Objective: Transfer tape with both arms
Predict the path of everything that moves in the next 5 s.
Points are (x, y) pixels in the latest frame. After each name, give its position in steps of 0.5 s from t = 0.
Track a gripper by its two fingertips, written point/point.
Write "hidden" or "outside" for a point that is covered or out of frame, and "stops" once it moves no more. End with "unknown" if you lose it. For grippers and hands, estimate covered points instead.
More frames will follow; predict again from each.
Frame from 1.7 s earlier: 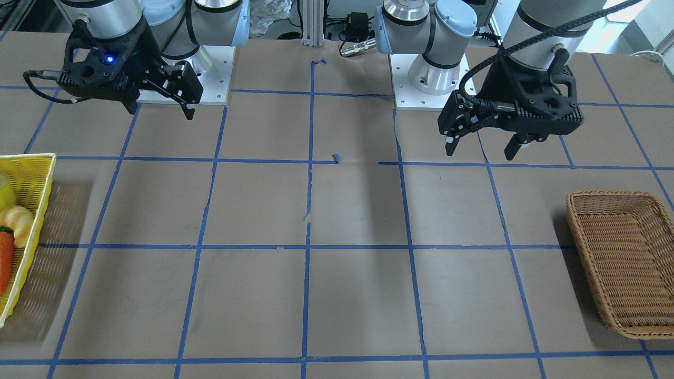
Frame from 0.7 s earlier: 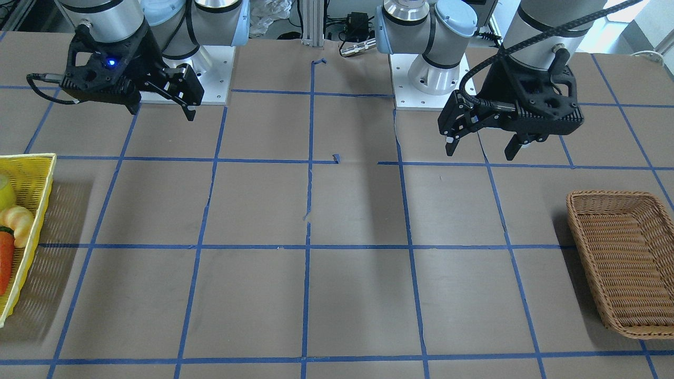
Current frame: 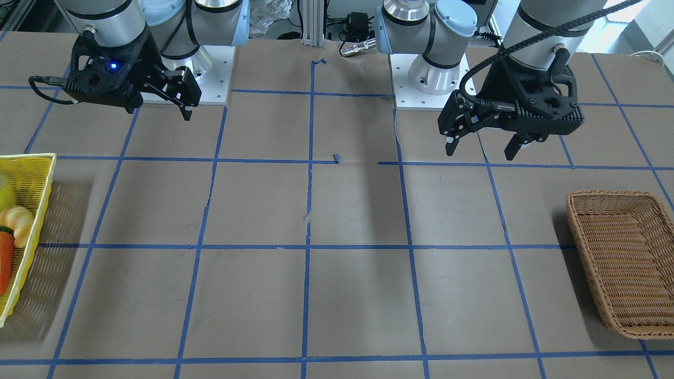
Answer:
yellow tape roll: (0, 194) (0, 194) (0, 194) (0, 194) (0, 194) (0, 194) (0, 194) (0, 194) (0, 194) (8, 191) (19, 187)
robot's right gripper: (187, 117)/(135, 110) (186, 117)/(135, 111) (188, 117)/(136, 112) (172, 121)/(118, 118) (91, 126)/(31, 136) outside outside outside outside outside outside

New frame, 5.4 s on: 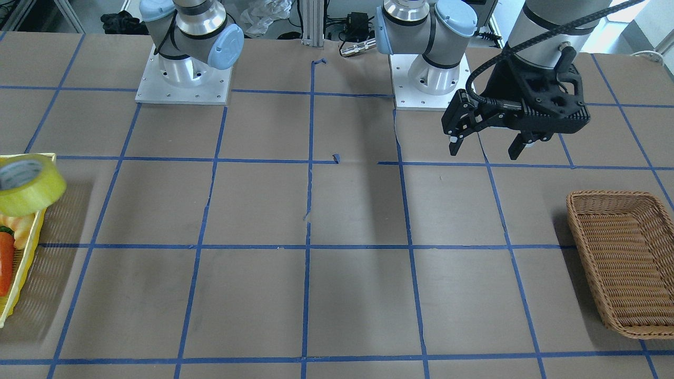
yellow tape roll: (27, 184) (165, 209) (294, 233) (299, 233) (303, 234) (303, 234) (303, 234) (303, 234) (303, 234) (303, 234) (341, 237)
robot's left gripper: (508, 156)/(454, 152) (509, 155)/(454, 152) (511, 154)/(457, 151) (512, 154)/(457, 151) (513, 160)/(458, 157) (477, 182)/(427, 176) (395, 219)/(349, 214) (349, 230)/(309, 224) (342, 234)/(304, 228) (339, 237)/(313, 233) (332, 238)/(323, 237)
robot's right gripper: outside (176, 217)/(165, 217) (277, 223)/(268, 221) (292, 220)/(284, 217) (301, 221)/(276, 215) (239, 208)/(194, 203) (184, 150)/(129, 150) (182, 140)/(127, 140) stops

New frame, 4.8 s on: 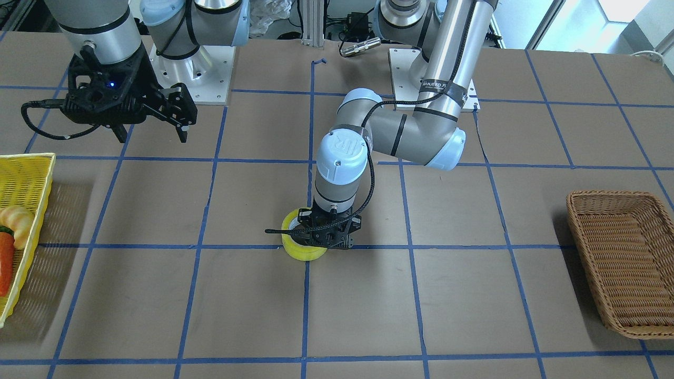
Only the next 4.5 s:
yellow tape roll: (303, 234) (412, 243) (521, 252) (609, 259) (630, 261) (637, 263) (634, 265) stops
robot's left gripper: (331, 237)/(322, 236) (364, 251)/(355, 250) (524, 270)/(513, 268) (654, 268)/(643, 264) outside/(667, 267) (668, 273)/(652, 268) outside/(640, 241) (610, 210)/(564, 204) (482, 153)/(431, 151) (463, 137)/(413, 135)
robot's right gripper: (182, 139)/(128, 139) (183, 137)/(129, 137) (184, 135)/(130, 135) (186, 133)/(132, 133) (188, 130)/(134, 130) (187, 129)/(134, 129) (186, 129)/(133, 129) (187, 129)/(134, 129) (185, 123)/(131, 123) (184, 120)/(129, 120)

